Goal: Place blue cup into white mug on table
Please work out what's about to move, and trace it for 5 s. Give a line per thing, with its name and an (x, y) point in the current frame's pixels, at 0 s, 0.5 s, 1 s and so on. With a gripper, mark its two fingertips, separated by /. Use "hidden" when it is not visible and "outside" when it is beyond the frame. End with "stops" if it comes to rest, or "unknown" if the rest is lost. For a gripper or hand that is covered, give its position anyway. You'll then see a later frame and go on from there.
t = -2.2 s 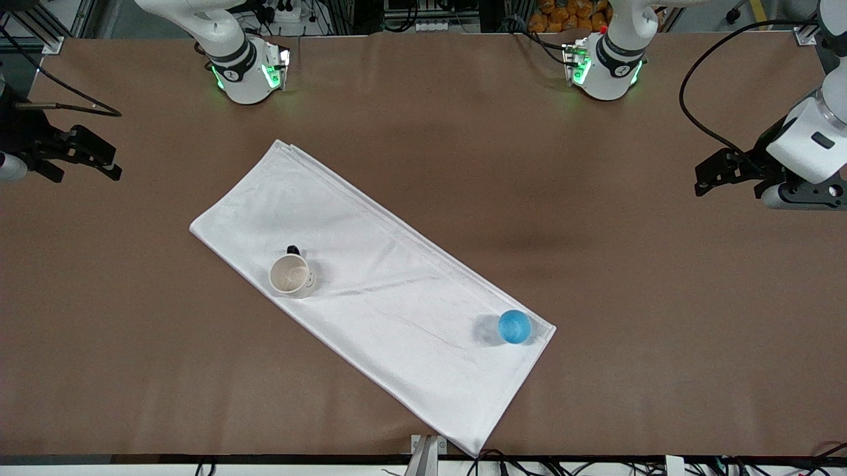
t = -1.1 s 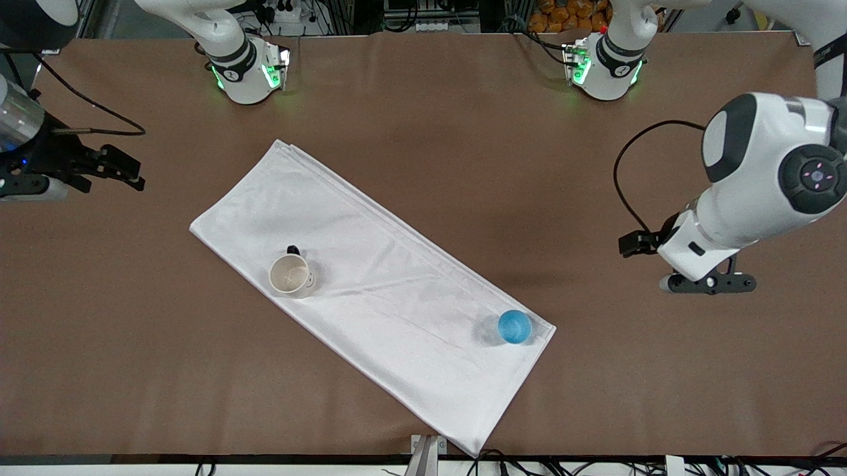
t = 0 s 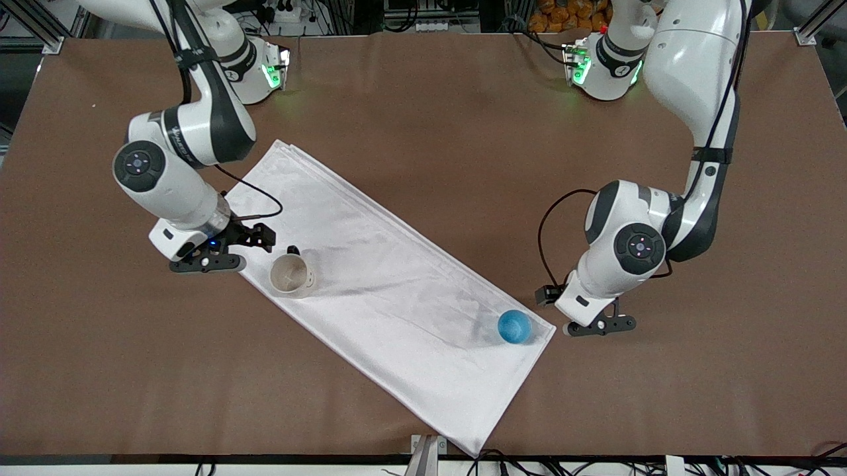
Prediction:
white mug: (292, 275) (292, 275) (292, 275) (292, 275) (292, 278) (316, 276) (386, 241) (438, 217) (466, 212) stops
blue cup: (513, 327) (513, 327) (513, 327) (513, 327) (514, 326) (515, 315) (523, 280) (526, 242) (519, 212) (510, 209) (496, 203)
robot's left gripper: (546, 302)/(584, 297) (536, 312)/(573, 306) (520, 321)/(556, 314) (515, 325)/(545, 313) (522, 323)/(528, 320) (525, 314)/(526, 313) (532, 280)/(533, 279) (543, 232)/(545, 231) (530, 211)/(532, 210) (525, 209)/(527, 209) (508, 204)/(510, 203)
robot's right gripper: (227, 252)/(267, 249) (258, 251)/(296, 248) (266, 246)/(302, 242) (273, 251)/(301, 248) (284, 256)/(291, 255) (307, 255)/(314, 255) (386, 213)/(394, 214) (441, 192)/(448, 192) (463, 191)/(470, 191) (462, 195)/(480, 195) (451, 178)/(487, 179)

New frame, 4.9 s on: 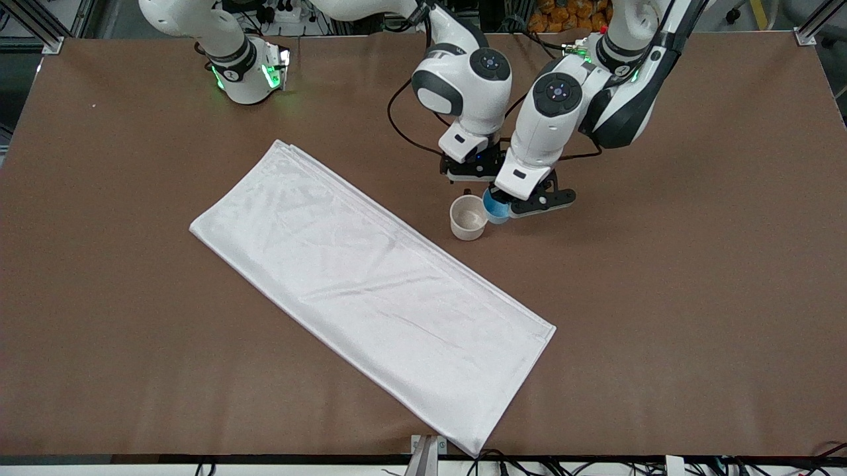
blue cup: (498, 205) (489, 199) (484, 200) (493, 213) (505, 228) (488, 219) (468, 210) stops
robot's left gripper: (511, 206)/(512, 205) (502, 198)/(504, 198) (496, 201)/(497, 201) (505, 211)/(507, 211) (518, 229)/(520, 228) (500, 218)/(502, 218) (479, 204)/(481, 204) (475, 209)/(489, 206) (488, 220)/(524, 213) (608, 256)/(649, 251) (660, 241)/(704, 236)
robot's right gripper: (453, 181)/(488, 182) (445, 171)/(481, 172) (439, 171)/(474, 173) (443, 181)/(479, 180) (432, 187)/(469, 187) (371, 177)/(415, 179) (252, 153)/(307, 153) (130, 183)/(188, 181) (93, 189)/(152, 188) (85, 191)/(143, 191) (69, 199)/(128, 200)

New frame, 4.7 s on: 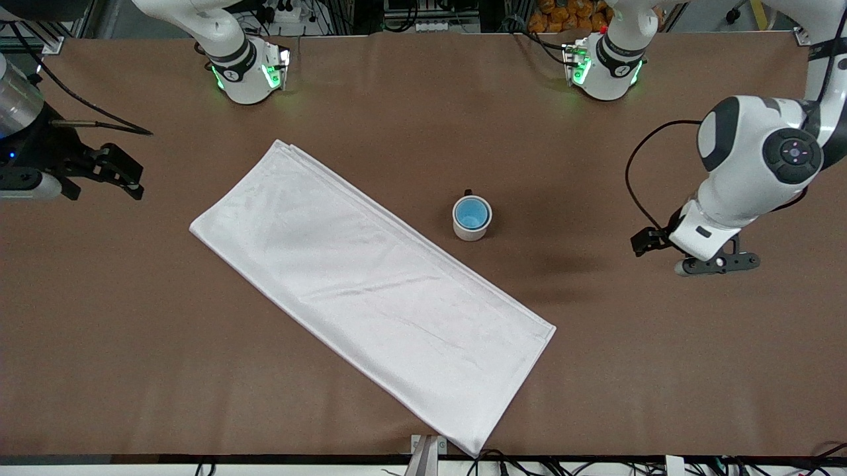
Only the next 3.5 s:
robot's left gripper: (638, 253)/(680, 249) (656, 223)/(701, 219) (665, 201)/(712, 197) (703, 183)/(753, 176) (737, 170)/(793, 163) (726, 174)/(782, 171) (722, 174)/(778, 170) unknown

